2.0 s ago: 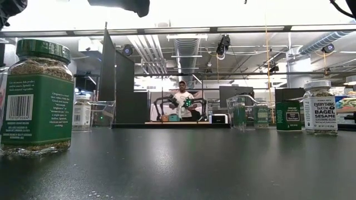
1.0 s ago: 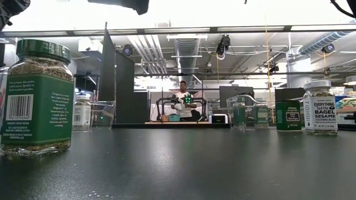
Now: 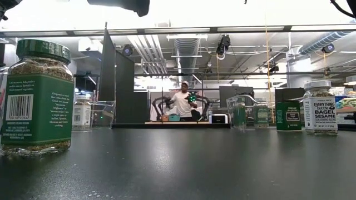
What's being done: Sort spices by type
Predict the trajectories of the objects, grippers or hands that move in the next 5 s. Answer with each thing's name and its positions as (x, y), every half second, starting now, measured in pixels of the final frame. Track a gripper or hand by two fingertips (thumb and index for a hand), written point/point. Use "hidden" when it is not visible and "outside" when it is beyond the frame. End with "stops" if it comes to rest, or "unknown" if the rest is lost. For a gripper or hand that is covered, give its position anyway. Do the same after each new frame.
white-labelled bagel seasoning jar: (320, 108) (320, 108) (320, 108) (320, 108) (320, 108) (320, 108) (320, 108) (320, 108) (320, 108) (322, 108) (263, 73)
right gripper: outside outside outside outside outside (239, 45)/(246, 42) (277, 53)/(297, 53) (301, 71)/(329, 72) (305, 99)/(333, 97) (308, 100)/(330, 96) (260, 58)/(277, 56)
hand on the left: (170, 104)/(167, 104) (169, 106)/(167, 107) (169, 109)/(167, 110) (169, 111)/(167, 112) (168, 108)/(166, 109) (168, 107)/(165, 108) (168, 107)/(166, 108) (168, 108)/(166, 109) (169, 108)/(166, 109) (169, 106)/(167, 108) (173, 107)/(171, 108)

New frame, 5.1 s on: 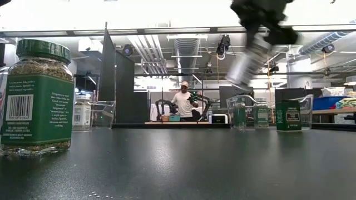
white-labelled bagel seasoning jar: (249, 64) (204, 53) (159, 42) (123, 33) (126, 30) (130, 21) (108, 4) hidden hidden hidden hidden
left gripper: outside outside outside (110, 35)/(107, 25) (117, 40)/(112, 28) (121, 33)/(116, 35) (126, 12)/(114, 0) outside outside outside outside
right gripper: (248, 48)/(264, 46) (204, 37)/(219, 40) (160, 27)/(175, 35) (125, 19)/(140, 31) (127, 15)/(142, 29) (134, 3)/(147, 11) outside (237, 12)/(229, 0) (231, 7)/(225, 0) outside outside

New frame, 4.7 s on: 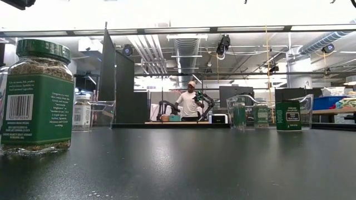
white-labelled bagel seasoning jar: hidden hidden (165, 22) (165, 22) (166, 23) (166, 25) (167, 26) (167, 26) (158, 26) (128, 35) (85, 56)
left gripper: outside outside (140, 3)/(136, 11) (144, 0)/(142, 10) (166, 0)/(158, 11) (166, 5)/(159, 13) (167, 9)/(159, 16) (167, 9)/(159, 15) (158, 10)/(151, 15) (130, 22)/(123, 24) (92, 46)/(81, 44)
right gripper: outside outside (152, 29)/(161, 31) (154, 30)/(163, 31) (155, 31)/(164, 32) (156, 33)/(164, 33) (156, 35)/(165, 34) (156, 35)/(165, 34) (157, 30)/(165, 30) (161, 30)/(165, 31) (166, 46)/(169, 47)
hand on the left: (176, 108)/(174, 109) (175, 107)/(173, 108) (175, 105)/(172, 106) (177, 108)/(175, 109) (176, 106)/(174, 107) (174, 104)/(172, 104) (172, 102)/(170, 102) (169, 101)/(166, 101) (167, 104)/(165, 104) (168, 107)/(166, 107) (169, 109)/(166, 111)
hand on the right: (200, 103)/(198, 102) (200, 103)/(198, 102) (200, 103)/(198, 102) (200, 103)/(198, 102) (199, 104)/(197, 103) (194, 108)/(193, 108) (190, 111)/(188, 112) (186, 111)/(184, 112) (186, 109)/(184, 110) (189, 107)/(187, 108) (191, 108)/(191, 109)

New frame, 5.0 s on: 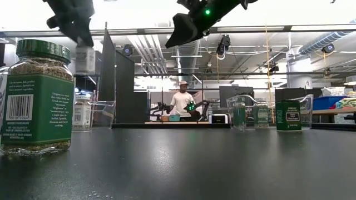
white-labelled bagel seasoning jar: (85, 56) (74, 74) (75, 71) (73, 73) (74, 81) (78, 91) (81, 105) (81, 108) (81, 110) stops
left gripper: (92, 46)/(81, 44) (81, 67)/(69, 64) (83, 62)/(71, 61) (82, 66)/(70, 63) (82, 72)/(71, 70) (87, 83)/(76, 80) (90, 88)/(79, 87) (91, 92)/(79, 91) (90, 97)/(76, 95) (90, 101)/(73, 99) (92, 96)/(74, 95)
right gripper: (166, 46)/(169, 47) (146, 14)/(151, 29) (125, 44)/(131, 47) (135, 18)/(138, 23) (144, 32)/(147, 36) (146, 36)/(149, 39) (148, 42)/(151, 46) stops
hand on the right: (191, 108)/(191, 109) (194, 109)/(194, 111) (194, 109)/(195, 111) (195, 109)/(197, 111) (197, 109)/(199, 111) (195, 111)/(197, 112) (195, 111)/(196, 113) outside outside outside outside

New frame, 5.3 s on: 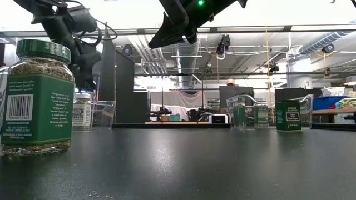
left gripper: (93, 91)/(76, 90) (93, 92)/(83, 90) (86, 93)/(78, 91) (90, 69)/(85, 68) (95, 44)/(93, 45) (97, 40)/(95, 41) (98, 41)/(95, 42) (98, 41)/(95, 43) (99, 41)/(96, 43) (100, 41)/(97, 42) (105, 38)/(102, 39)
right gripper: (149, 44)/(152, 48) (149, 46)/(152, 49) (150, 46)/(153, 49) (155, 43)/(159, 46) (161, 40)/(164, 43) (161, 36)/(164, 40) (165, 32)/(168, 36) (175, 21)/(178, 25) (180, 10)/(183, 11) (191, 7)/(193, 3) (224, 22)/(226, 20)

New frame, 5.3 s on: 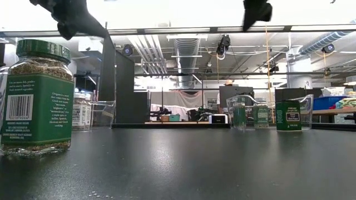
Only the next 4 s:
left gripper: (108, 36)/(105, 37) (105, 22)/(103, 24) (92, 34)/(90, 36) (92, 34)/(90, 36) (94, 33)/(91, 34) (95, 33)/(93, 35) stops
right gripper: (244, 31)/(246, 30) (296, 29)/(299, 29) (327, 51)/(332, 49) (275, 73)/(278, 72) outside (97, 0)/(107, 1) (61, 8)/(91, 21) (2, 21)/(66, 54) (0, 55)/(55, 77)

